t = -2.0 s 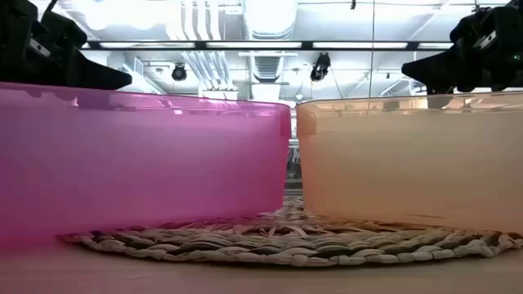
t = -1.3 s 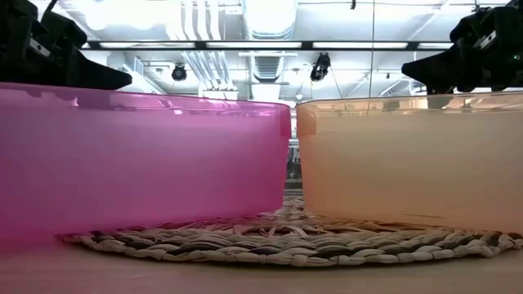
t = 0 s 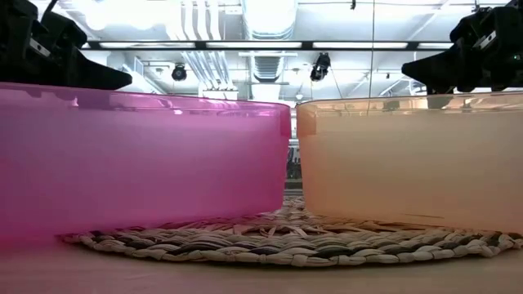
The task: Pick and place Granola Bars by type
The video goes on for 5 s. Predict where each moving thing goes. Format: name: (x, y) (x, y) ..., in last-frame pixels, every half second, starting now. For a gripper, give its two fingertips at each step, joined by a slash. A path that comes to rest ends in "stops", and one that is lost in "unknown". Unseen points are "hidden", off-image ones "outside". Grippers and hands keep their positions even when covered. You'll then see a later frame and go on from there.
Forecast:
robot's left gripper: (135, 85)/(135, 85) (135, 85)/(135, 85) (136, 83)/(136, 83) (139, 43)/(139, 43) outside outside outside outside outside outside (177, 1)/(177, 1)
robot's right gripper: (402, 70)/(401, 70) (402, 70)/(401, 70) (402, 70)/(401, 70) (402, 55)/(402, 55) outside outside outside outside outside outside (378, 1)/(378, 2)

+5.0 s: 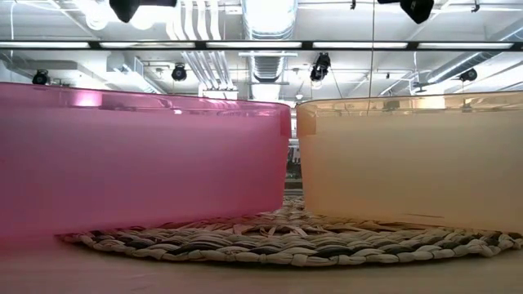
robot's left gripper: (177, 1)/(177, 1) outside (180, 11)/(180, 11) (179, 24)/(179, 24) (163, 45)/(163, 45) stops
robot's right gripper: (378, 1)/(378, 2) (391, 3)/(391, 4) (399, 25)/(399, 26) (397, 41)/(397, 41) (394, 50)/(394, 50) (398, 57)/(398, 57) (401, 57)/(401, 57) (414, 75)/(413, 75) (462, 118)/(458, 120) (454, 132)/(437, 135) (448, 156)/(431, 158)

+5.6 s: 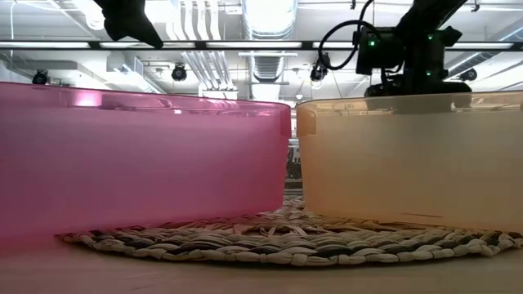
white and red granola bar: hidden hidden hidden hidden hidden (383, 56) (369, 24) hidden (206, 5) (193, 24) (172, 91)
robot's right gripper: (419, 163)/(409, 165) (424, 188)/(410, 186) (424, 197)/(412, 195) (417, 189)/(414, 188) (383, 117)/(382, 118) (358, 47)/(358, 49) (318, 0)/(318, 5) outside (175, 2)/(178, 8) (173, 27)/(176, 33) (187, 44)/(196, 59)

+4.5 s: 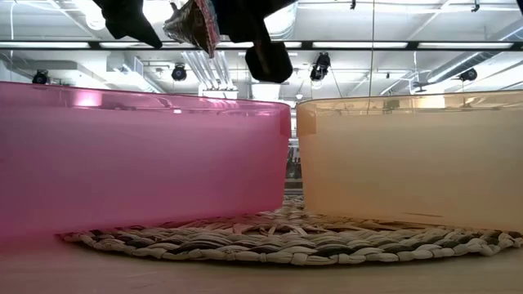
white and red granola bar: (193, 24) (172, 91) (155, 145) hidden hidden hidden hidden hidden hidden hidden hidden
robot's left gripper: (162, 46)/(162, 46) (162, 46)/(162, 46) (162, 46)/(162, 46) (162, 46)/(162, 46) (162, 45)/(162, 45) (171, 28)/(171, 28) (175, 25)/(174, 24) (171, 61)/(169, 52) (151, 109)/(144, 107) (131, 145)/(124, 142) (136, 173)/(127, 171)
robot's right gripper: (173, 27)/(176, 33) (187, 44)/(196, 59) (183, 40)/(204, 73) (191, 8)/(208, 41) outside outside outside outside outside stops

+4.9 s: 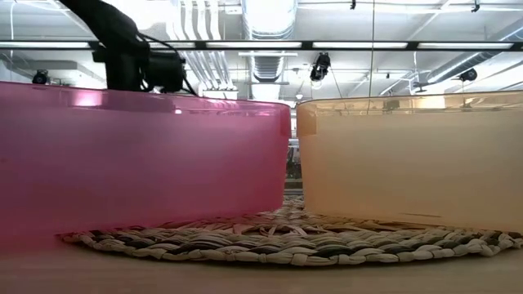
green and red granola bar: hidden hidden hidden hidden hidden hidden hidden (163, 55) (136, 10) hidden (98, 35)
robot's left gripper: (138, 167)/(130, 165) (139, 185)/(131, 184) (138, 188)/(130, 188) (135, 188)/(133, 188) (141, 173)/(139, 173) (161, 143)/(159, 142) (174, 103)/(172, 101) (206, 24)/(204, 20) outside outside outside

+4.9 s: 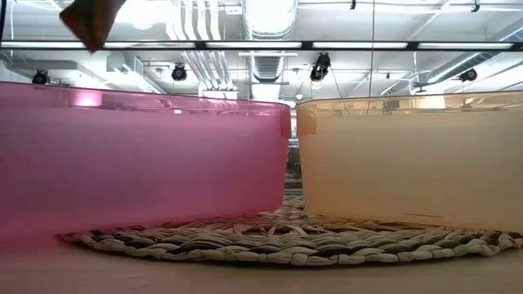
green and red granola bar: (94, 15) (109, 89) (124, 164) (131, 200) stops
robot's left gripper: outside outside (131, 0)/outside (138, 8)/outside outside outside outside outside outside outside outside
robot's right gripper: outside outside outside outside outside outside outside (387, 25)/(387, 25) (388, 45)/(390, 47) (397, 78)/(403, 84) (396, 130)/(400, 134)

